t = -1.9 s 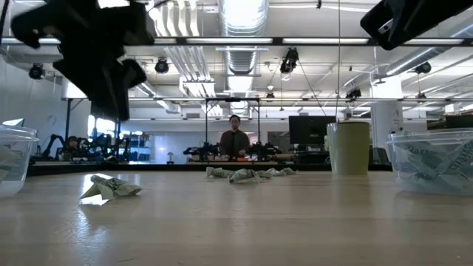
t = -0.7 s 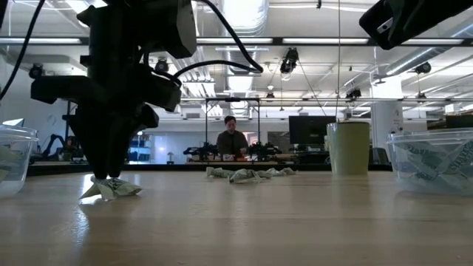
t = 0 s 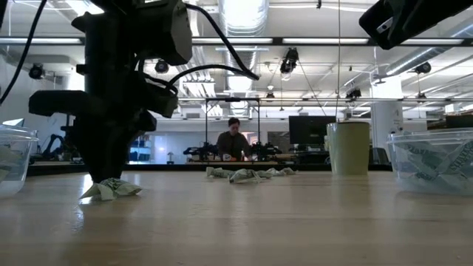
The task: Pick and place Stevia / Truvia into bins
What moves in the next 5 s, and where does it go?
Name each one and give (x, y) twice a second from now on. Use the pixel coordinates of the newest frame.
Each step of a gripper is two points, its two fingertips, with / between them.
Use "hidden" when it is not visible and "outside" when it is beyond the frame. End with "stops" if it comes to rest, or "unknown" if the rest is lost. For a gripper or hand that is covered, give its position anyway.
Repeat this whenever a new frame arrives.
crumpled green sweetener packet: (108, 183) (111, 183) (98, 152) (86, 122) (73, 91) hidden hidden hidden (4, 150) stops
robot's left gripper: (114, 182)/(105, 185) (117, 182)/(113, 183) (115, 181)/(115, 181) (125, 144)/(125, 144) (90, 85)/(90, 85) (26, 83)/(25, 83) outside outside (1, 142)/outside (34, 106)/(6, 97) (142, 69)/(137, 75)
robot's right gripper: (404, 37)/(395, 42) (404, 36)/(394, 42) (404, 36)/(394, 42) (404, 36)/(394, 42) (404, 37)/(394, 42) (397, 25)/(388, 31) (397, 26)/(388, 31) (396, 23)/(387, 29) (395, 23)/(386, 28) (394, 20)/(385, 26) (331, 35)/(327, 37)

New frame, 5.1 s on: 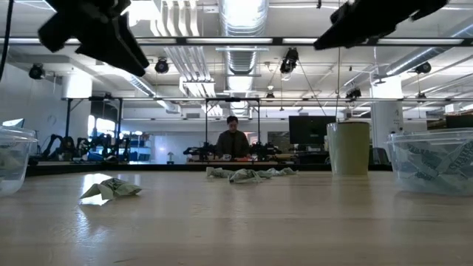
crumpled printed sweetener packet: (263, 174) (263, 174) (263, 174) (263, 174) (263, 174) (277, 152) (291, 130) (305, 108) (384, 101) (429, 118) (436, 138)
robot's left gripper: (146, 64)/(143, 71) (141, 73)/(139, 82) (139, 69)/(138, 77) (139, 69)/(137, 77) (139, 69)/(138, 77) (139, 69)/(138, 77) (140, 67)/(139, 76) (141, 67)/(140, 75) (145, 65)/(144, 73) (151, 60)/(150, 67) (151, 60)/(150, 67)
robot's right gripper: (318, 48)/(315, 49) (279, 118)/(276, 118) (256, 153)/(253, 151) (258, 173)/(255, 171) (261, 176)/(258, 175) (261, 174)/(261, 174) (276, 154)/(276, 154) (302, 109)/(302, 109) (371, 99)/(371, 99) (423, 121)/(423, 121) (434, 141)/(433, 141)

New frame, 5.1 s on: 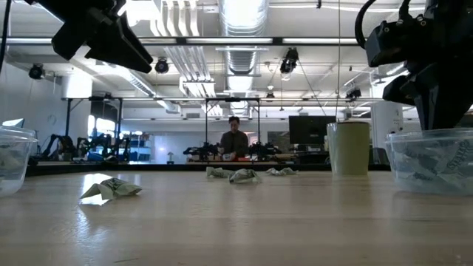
crumpled printed sweetener packet: (436, 142) (429, 150) stops
crumpled green sweetener packet: (111, 189) (111, 189) (111, 189) (111, 189) (110, 189) (103, 179) (63, 137) (23, 96) hidden hidden hidden
robot's left gripper: (151, 60)/(150, 67) (153, 59)/(152, 66) (154, 92)/(142, 91) (136, 152)/(118, 152) (128, 186)/(109, 191) (122, 186)/(118, 187) (130, 112)/(129, 111) (33, 84)/(32, 84) outside outside outside
robot's right gripper: (434, 140)/(431, 141) (443, 101)/(428, 110) (378, 54)/(369, 57) (373, 55)/(365, 57) (372, 55)/(366, 57) (372, 56)/(366, 57) (372, 59)/(366, 60) (367, 64)/(361, 65) (362, 57)/(356, 58) (362, 58)/(356, 59) (338, 45)/(333, 45)

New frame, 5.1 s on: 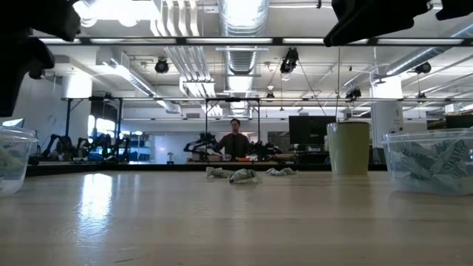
crumpled printed sweetener packet: (244, 176) (244, 176) (244, 176) (244, 176) (244, 176) (244, 176) (244, 176) (245, 177) (245, 174) (262, 165) (301, 146)
robot's left gripper: (6, 114)/outside (119, 60)/(121, 65) (126, 54)/(129, 62) (124, 58)/(127, 66) stops
robot's right gripper: (332, 45)/(327, 45) (291, 75)/(288, 76) (239, 121)/(237, 120) (245, 150)/(241, 148) (250, 167)/(246, 164) (251, 168)/(248, 166) (255, 174)/(252, 172) (252, 190)/(250, 186) (253, 181)/(252, 180) (251, 168)/(251, 168) (279, 130)/(279, 130)

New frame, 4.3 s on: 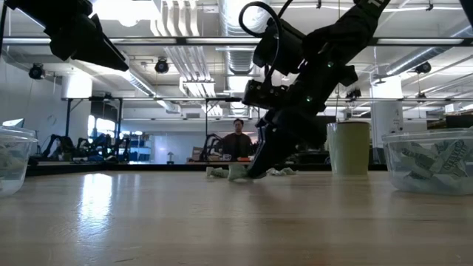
crumpled printed sweetener packet: (429, 150) (429, 150) (429, 150) (429, 150) (429, 151) (429, 151) (429, 158) stops
crumpled printed sweetener packet: (246, 172) (286, 153) (325, 135) (364, 116) (394, 123) (423, 131) (429, 145) (429, 154) (426, 152) stops
robot's left gripper: (124, 58)/(127, 66) (124, 58)/(127, 65) (124, 58)/(127, 65) (124, 58)/(127, 66) (124, 58)/(127, 65) (124, 58)/(128, 65) (125, 57)/(128, 65) (125, 57)/(129, 64) (125, 57)/(129, 64) (131, 56)/(134, 63) (186, 78)/(184, 82)
robot's right gripper: (252, 175)/(252, 175) (265, 147)/(265, 147) (313, 114)/(313, 114) (372, 118)/(372, 118) (416, 110)/(416, 110) (438, 124)/(438, 124) (439, 144)/(439, 144) (443, 157)/(443, 157) (440, 139)/(427, 141) (404, 100)/(396, 104) (387, 93)/(379, 95)

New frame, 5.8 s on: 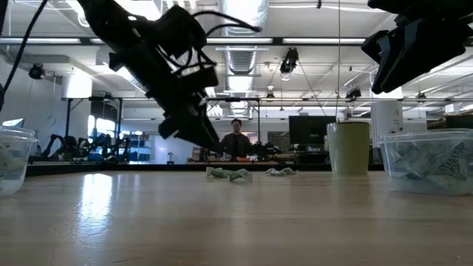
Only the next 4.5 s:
crumpled green sweetener packet: (222, 173) (222, 173) (222, 173) (222, 173) (223, 173) (224, 173) (224, 156) (200, 128) (135, 120) (71, 112)
robot's left gripper: (216, 140)/(215, 148) (211, 158)/(210, 166) (209, 166)/(209, 171) (210, 164)/(210, 169) (212, 173)/(212, 179) (212, 174)/(212, 175) (217, 159)/(217, 159) (201, 124)/(201, 124) (130, 112)/(130, 112) (62, 107)/(62, 107)
robot's right gripper: (382, 91)/(376, 92) (382, 93)/(376, 94) (382, 93)/(376, 94) (381, 93)/(375, 94) (380, 92)/(375, 93) (382, 96)/(376, 97) (382, 97)/(377, 97) (382, 98)/(377, 98) (379, 100)/(374, 100) (373, 94)/(368, 94)

